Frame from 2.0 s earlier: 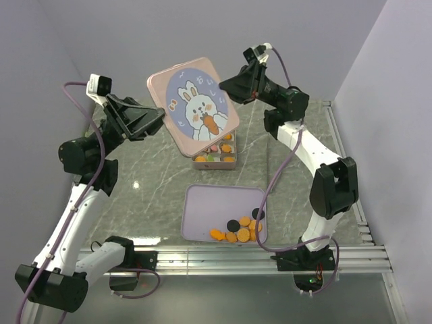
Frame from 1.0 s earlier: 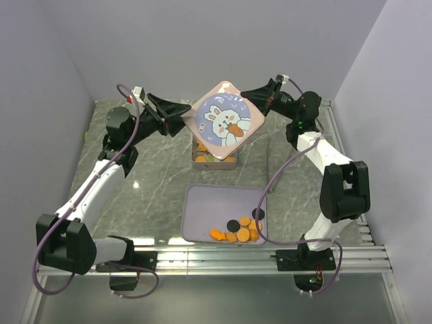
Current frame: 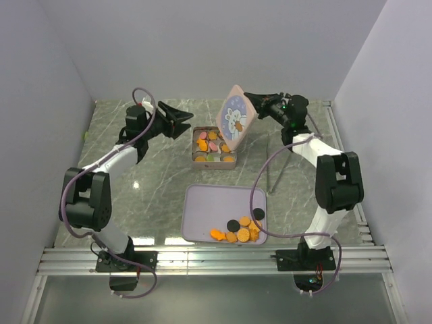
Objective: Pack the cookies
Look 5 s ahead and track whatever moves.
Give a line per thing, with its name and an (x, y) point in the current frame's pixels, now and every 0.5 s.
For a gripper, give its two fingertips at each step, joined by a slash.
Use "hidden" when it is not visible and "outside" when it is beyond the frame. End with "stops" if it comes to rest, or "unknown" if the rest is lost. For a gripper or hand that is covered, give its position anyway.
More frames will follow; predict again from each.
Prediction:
pink bunny tin lid: (236, 117) (204, 118) (199, 131) (203, 137) (210, 135) (215, 141) (219, 143) (221, 147) (227, 148) (234, 148) (240, 148)
square cookie tin: (214, 148) (214, 148) (214, 148) (214, 148) (217, 148) (225, 149) (229, 151) (230, 151) (233, 152) (237, 153) (241, 153)
robot's left gripper: (190, 125)/(192, 115) (171, 136)/(173, 125) (174, 145)/(176, 135) (182, 146)/(186, 137) (185, 150)/(192, 140) (192, 145)/(198, 136) (199, 143)/(204, 134) (202, 139)/(207, 130) (208, 139)/(212, 130) (211, 141)/(216, 132) (215, 141)/(221, 132)
robot's right gripper: (244, 94)/(244, 94) (212, 96)/(212, 96) (207, 108)/(207, 108) (213, 117)/(213, 117) (224, 117)/(224, 117) (229, 124)/(229, 124) (235, 125)/(235, 125) (241, 127)/(238, 132) (250, 130)/(247, 135) (252, 122)/(250, 127) (259, 128)/(258, 136)

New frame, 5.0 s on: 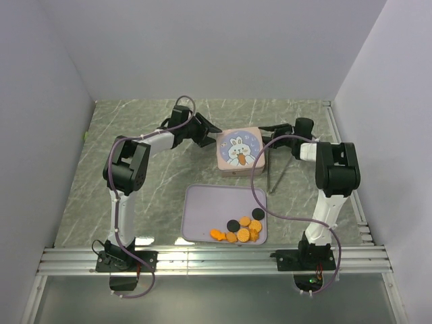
robot's left gripper: (215, 141)/(221, 131) (219, 138)/(224, 129) (219, 138)/(225, 129) (216, 136)/(221, 127) (211, 136)/(216, 127) (204, 138)/(210, 129) (202, 137)/(207, 128) (201, 137)/(206, 129) (206, 132)/(212, 126) (227, 118)/(229, 117) (229, 132)/(229, 132)
robot's right gripper: (259, 128)/(258, 136) (263, 129)/(265, 138) (265, 120)/(268, 129) (263, 129)/(270, 135) (252, 172)/(255, 173) (244, 182)/(246, 182) (243, 181)/(244, 182) (240, 175)/(241, 175) (242, 172)/(243, 172) stops

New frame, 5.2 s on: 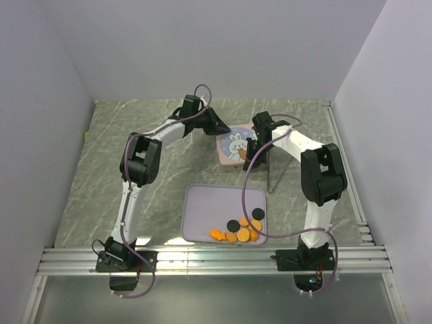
robot's left gripper: (229, 131)/(230, 130) (227, 117)/(228, 116) (211, 119)/(212, 117) (210, 129)/(211, 128) (210, 121)/(212, 119) (181, 122)/(186, 117) (122, 137)/(141, 128) (114, 163)/(135, 155) (118, 159)/(138, 153) stops
robot's right gripper: (244, 169)/(245, 170) (244, 164)/(245, 165) (249, 129)/(249, 130) (246, 132)/(246, 132) (249, 120)/(250, 122) (243, 117)/(248, 120) (246, 155)/(262, 154) (260, 158)/(281, 158) (261, 164)/(282, 168) (265, 164)/(286, 164) (286, 162)/(307, 166)

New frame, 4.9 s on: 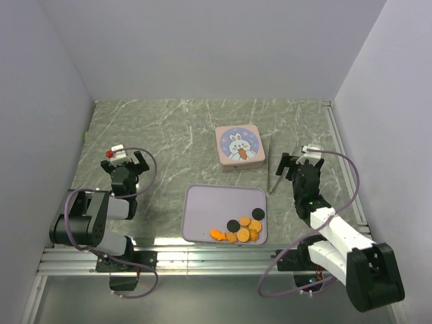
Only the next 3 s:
robot's right gripper: (283, 159)/(304, 163) (288, 154)/(309, 159) stops

